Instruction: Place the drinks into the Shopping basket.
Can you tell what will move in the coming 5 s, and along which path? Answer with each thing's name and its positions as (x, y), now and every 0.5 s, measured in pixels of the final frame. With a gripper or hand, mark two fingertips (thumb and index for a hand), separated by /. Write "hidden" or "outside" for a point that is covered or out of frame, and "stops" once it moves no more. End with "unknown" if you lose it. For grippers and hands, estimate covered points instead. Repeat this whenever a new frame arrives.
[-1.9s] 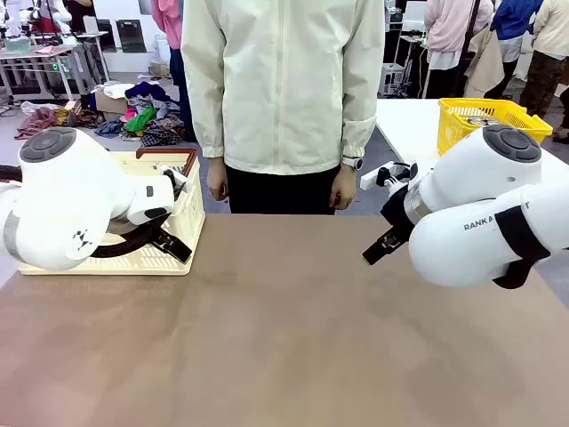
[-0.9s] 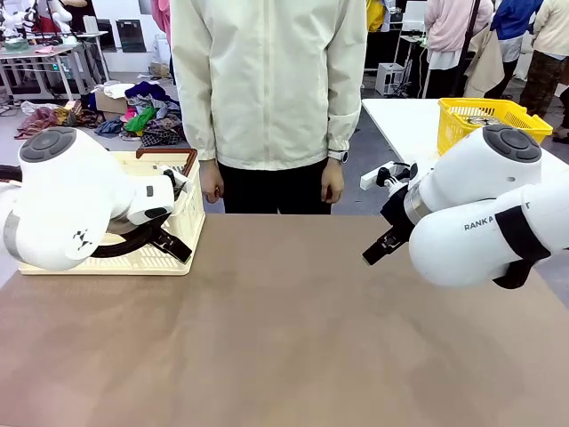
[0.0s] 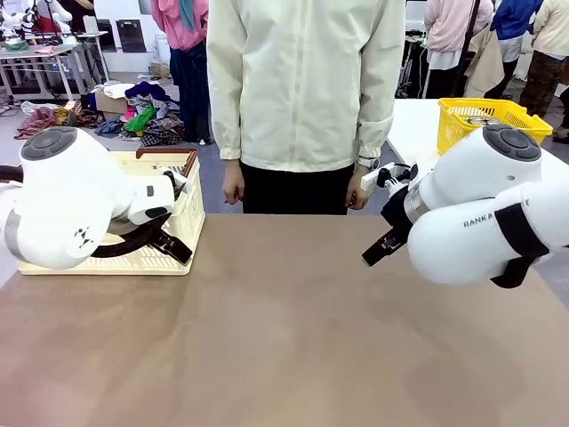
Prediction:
green soda can: (469, 139) (469, 139) (469, 139) (469, 139) (469, 139) (477, 96) (461, 140) (426, 274) (411, 331) stops
hand on the left: (241, 197)/(234, 203) (234, 198)/(227, 204) (233, 199)/(226, 205) (266, 207)/(260, 211) (283, 210)/(277, 214) (283, 211)/(276, 217) (260, 211)/(252, 217) (227, 193)/(221, 198) (214, 192)/(209, 197) (229, 206)/(221, 210) (248, 201)/(242, 206)
hand on the right: (348, 204)/(354, 209) (337, 199)/(343, 204) (339, 203)/(345, 206) (429, 112)/(441, 108) (461, 111)/(477, 106) (469, 84)/(484, 78) (443, 130)/(460, 125) (398, 270)/(424, 256) (377, 288)/(402, 278) (344, 203)/(351, 206) (365, 213)/(373, 214)
robot's left gripper: (186, 262)/(157, 244) (189, 256)/(169, 259) (8, 163)/(16, 203) outside outside stops
robot's right gripper: (395, 243)/(366, 262) (396, 261)/(373, 253) outside outside outside outside outside outside outside outside outside

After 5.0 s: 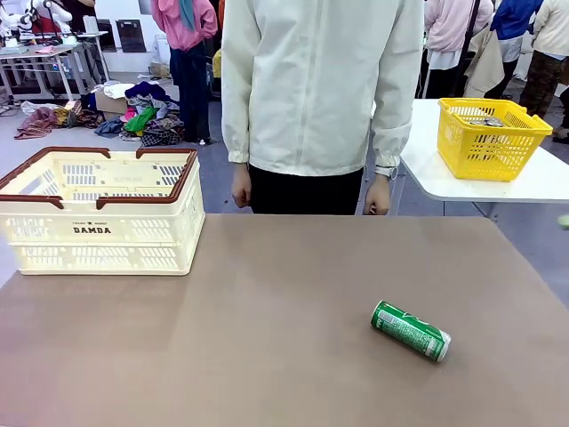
hand on the left: (248, 201)/(242, 206) (252, 209)/(246, 213) (250, 194)/(244, 198) (237, 197)/(231, 201) (236, 204)/(230, 209) (238, 205)/(232, 211) (238, 208)/(231, 213) stops
hand on the right: (365, 213)/(373, 214) (364, 211)/(372, 213) (360, 204)/(366, 208) (344, 203)/(350, 207) (339, 201)/(345, 206) (342, 197)/(349, 202) (344, 203)/(350, 207) (344, 209)/(350, 212) stops
robot's right gripper: outside (449, 302)/(406, 291) (447, 303)/(401, 305) (444, 305)/(398, 306) (421, 290)/(395, 312) (409, 268)/(397, 300) (412, 283)/(399, 313) (404, 303)/(398, 330) (397, 311)/(392, 335) (408, 322)/(401, 343) (415, 327)/(400, 345)

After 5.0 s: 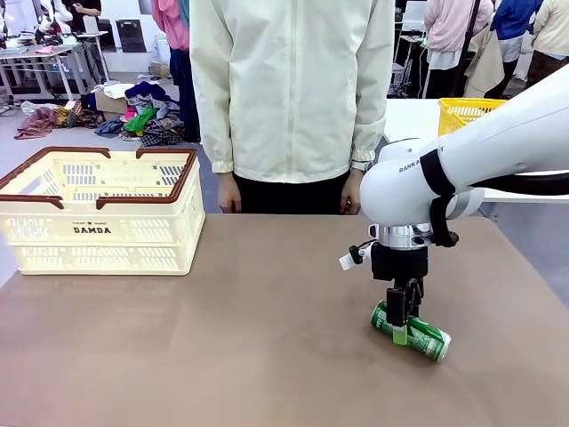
green soda can: (411, 331) (411, 331) (411, 330) (410, 327) (365, 314) (293, 294) (225, 283) (220, 289) (227, 298) (231, 303) (231, 306)
robot's right gripper: (415, 327)/(400, 345) (413, 325)/(398, 343) (410, 329)/(399, 342) (409, 329)/(399, 342) (399, 297)/(388, 309) (338, 252)/(317, 255) (235, 283)/(206, 278) (229, 289)/(200, 285) (237, 299)/(208, 295) (243, 305)/(214, 300) (249, 299)/(208, 292)

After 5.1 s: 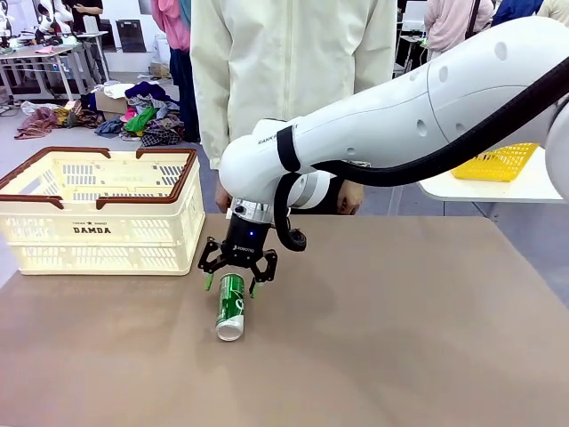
blue Pocari Sweat can: hidden hidden (485, 140) (485, 140) (485, 140) (485, 80) (402, 167) (323, 272) (322, 316) stops
hand on the left: (232, 208)/(225, 213) (237, 209)/(230, 214) (264, 210)/(258, 216) (269, 209)/(263, 214) (258, 209)/(251, 213) (247, 209)/(239, 213) (233, 205)/(227, 209) (225, 194)/(219, 199) (224, 187)/(219, 192) (230, 198)/(224, 203) (250, 205)/(243, 210)
hand on the right: (339, 209)/(345, 213) (344, 208)/(351, 212) (380, 143)/(388, 149) (477, 106)/(492, 104) (476, 118)/(492, 117) (476, 73)/(494, 62) (397, 146)/(418, 154) (316, 243)/(330, 262) (311, 268)/(326, 289) (328, 187)/(334, 191) (354, 202)/(361, 208)
robot's left gripper: outside outside outside outside outside outside (82, 156)/(67, 189) (200, 240)/(170, 245) outside outside (60, 186)/(52, 214)
robot's right gripper: (250, 298)/(208, 291) (299, 272)/(256, 262) (462, 290)/(438, 265) outside outside stops

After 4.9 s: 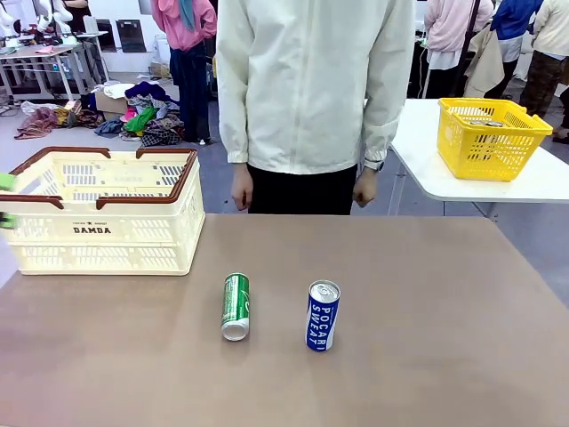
green soda can: (236, 307) (236, 307) (236, 307) (236, 307) (236, 307) (236, 307) (236, 307) (236, 307) (237, 307) (233, 297) (213, 242)
hand on the left: (249, 204)/(242, 209) (253, 209)/(247, 213) (253, 199)/(247, 205) (240, 189)/(234, 195) outside outside outside outside outside outside outside
hand on the right: (355, 199)/(361, 206) (353, 213)/(360, 216) (355, 207)/(362, 212) (343, 204)/(350, 210) (334, 203)/(341, 209) (334, 204)/(341, 209) (335, 207)/(342, 211) stops
robot's left gripper: (18, 187)/(19, 220) (167, 225)/(142, 234) (253, 312)/(222, 304) (250, 295)/(216, 292) (251, 282)/(208, 286) (265, 285)/(223, 289) (266, 298)/(224, 301) (260, 314)/(218, 316) (255, 314)/(228, 315) (253, 312)/(228, 313) (228, 255)/(202, 255)

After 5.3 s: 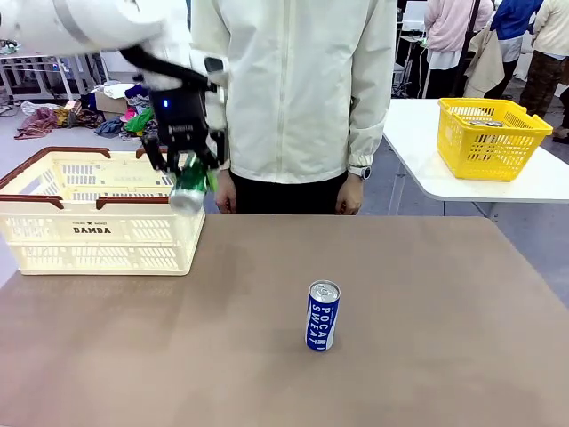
green soda can: (192, 182) (196, 172) (173, 158) (136, 166) (121, 194) (130, 208) (131, 210) hidden hidden hidden hidden
robot's left gripper: (214, 192)/(186, 193) (217, 178)/(190, 180) (207, 171)/(181, 174) (147, 162)/(125, 166) (140, 195)/(119, 198) (147, 212)/(127, 215) (150, 209)/(123, 213) (151, 198)/(115, 203) (141, 155)/(106, 165) (63, 157)/(61, 181) outside

